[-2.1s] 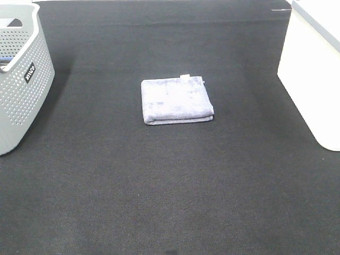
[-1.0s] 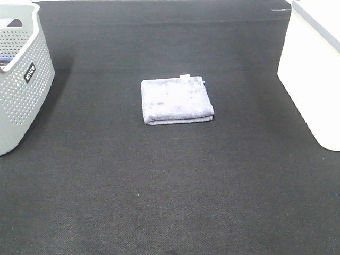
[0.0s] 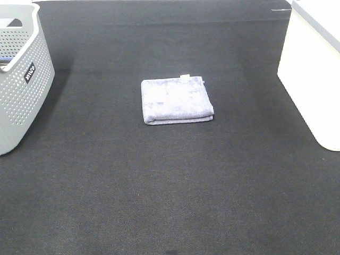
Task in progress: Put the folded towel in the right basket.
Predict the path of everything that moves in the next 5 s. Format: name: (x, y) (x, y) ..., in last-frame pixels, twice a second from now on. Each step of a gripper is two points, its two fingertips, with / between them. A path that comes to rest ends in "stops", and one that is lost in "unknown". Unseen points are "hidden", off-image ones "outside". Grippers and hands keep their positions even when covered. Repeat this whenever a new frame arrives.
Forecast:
black robot gripper: outside outside outside outside outside outside outside outside (208, 61)/(233, 65) (193, 84)/(216, 90) (193, 91)/(209, 96)

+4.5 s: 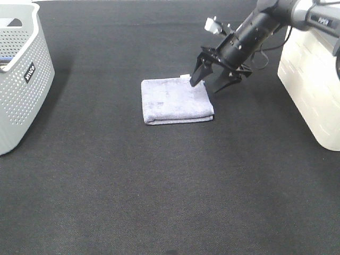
folded lavender towel: (176, 100) (176, 100) (176, 100) (181, 95) (210, 56) (265, 8) (319, 2) (327, 5) (334, 8) (338, 10) hidden
black robot gripper: (192, 85)/(215, 92) (193, 91)/(209, 96) (193, 98)/(204, 101) (196, 94)/(201, 95) (203, 62)/(209, 63) outside outside outside outside outside outside

